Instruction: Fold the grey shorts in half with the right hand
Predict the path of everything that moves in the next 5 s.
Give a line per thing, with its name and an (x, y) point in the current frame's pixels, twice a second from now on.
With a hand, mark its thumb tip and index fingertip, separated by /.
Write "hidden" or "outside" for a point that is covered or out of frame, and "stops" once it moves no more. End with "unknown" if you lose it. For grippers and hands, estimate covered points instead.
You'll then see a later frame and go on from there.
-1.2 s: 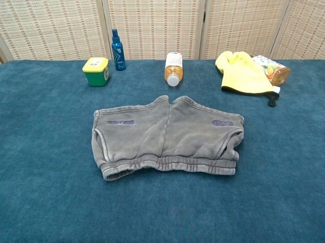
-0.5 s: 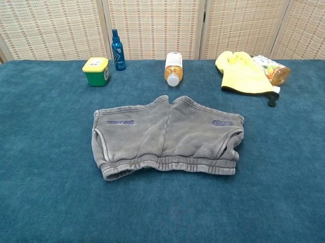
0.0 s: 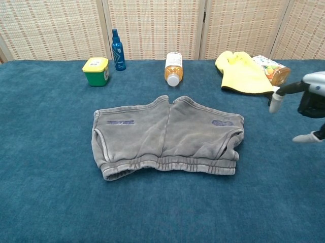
grey shorts: (167, 137) (167, 137) (168, 136) (202, 134) (226, 135) (206, 135) (201, 138) (198, 138) stops
silver and black robot hand: (294, 140)/(273, 112) (246, 148)/(228, 126) (242, 137)/(229, 123) (273, 115)/(257, 102) (281, 98)/(262, 88) (213, 113)/(194, 102) (193, 137)/(173, 125) (182, 144)/(156, 125) (196, 130)/(163, 92) (223, 104)/(191, 56) outside

